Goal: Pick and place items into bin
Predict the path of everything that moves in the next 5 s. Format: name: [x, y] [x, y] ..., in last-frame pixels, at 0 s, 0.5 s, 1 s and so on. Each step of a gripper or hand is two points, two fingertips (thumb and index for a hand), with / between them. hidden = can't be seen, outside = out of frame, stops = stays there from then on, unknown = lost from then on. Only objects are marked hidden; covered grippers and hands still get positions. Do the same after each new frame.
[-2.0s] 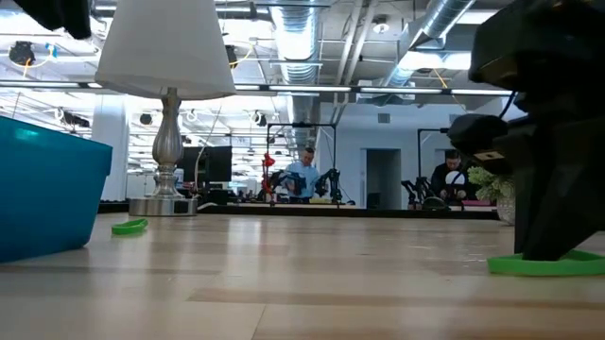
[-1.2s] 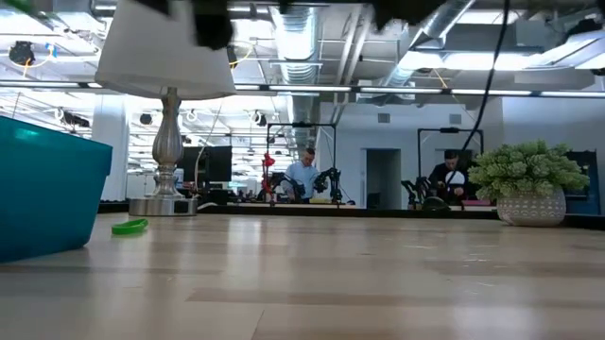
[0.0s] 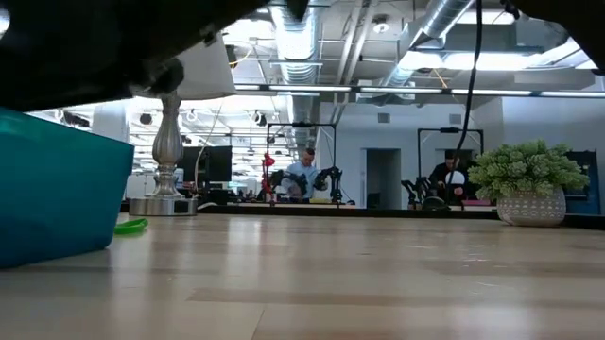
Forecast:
green rubber band: [130, 227] [130, 227] [130, 227] [130, 227] [132, 206] [138, 153] [144, 100] [110, 80] [34, 105] hidden hidden
robot's left gripper: outside outside [134, 48]/[130, 45] [158, 145]/[155, 140] [140, 198]/[138, 196] [146, 232]/[143, 234] [169, 197]/[169, 197] [121, 5]/[121, 5] [50, 115]/[49, 114] [51, 146]/[28, 137] outside
robot's right gripper: outside outside outside/[383, 6] [432, 62]/[422, 71] [425, 98]/[416, 105] [426, 101]/[417, 108] [426, 100]/[417, 108] [423, 98]/[415, 107] [420, 92]/[412, 101] [420, 93]/[413, 102] [450, 24]/[438, 41]

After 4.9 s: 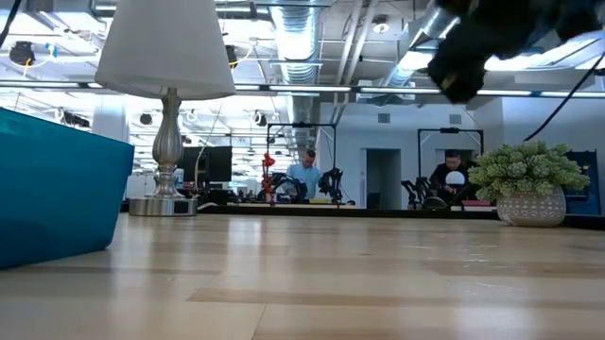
silver table lamp with white shade: [165, 99] [165, 99] [165, 99] [165, 99] [165, 99] [165, 99] [165, 99] [165, 99] [165, 99] [165, 99] [181, 89]
human hand: outside outside outside outside outside outside outside outside [225, 100]/[191, 140] [180, 162]/[159, 173] [190, 162]/[171, 174]
robot's left gripper: outside [117, 12]/outside [141, 65]/[134, 54] [135, 56]/[126, 45] [137, 61]/[127, 52] stops
robot's right gripper: [434, 59]/[424, 73] outside outside [537, 27]/[519, 39] [534, 42]/[516, 52] stops

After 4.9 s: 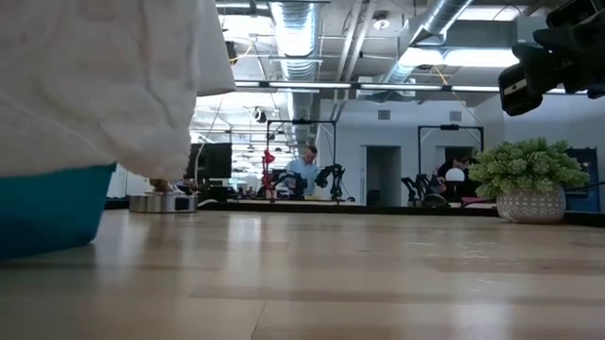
silver table lamp with white shade: [165, 96] [245, 63] [319, 45] hidden hidden hidden hidden hidden hidden hidden hidden
human hand: [176, 174]/[158, 185] [252, 107]/[230, 120] [331, 24]/[310, 33] outside outside outside outside outside outside outside outside

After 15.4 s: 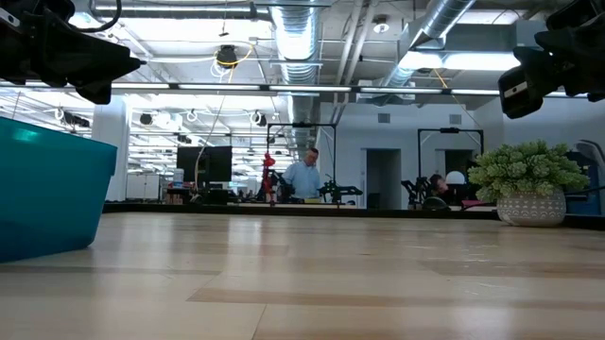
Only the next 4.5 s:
white cylindrical spotlight: hidden hidden hidden hidden [470, 93] [432, 140] [409, 168] stops
human hand: outside outside outside outside [463, 96]/[441, 99] [421, 142]/[399, 146] [413, 168]/[392, 172] [439, 166]/[420, 170] [441, 168]/[427, 175] [442, 170]/[433, 179]

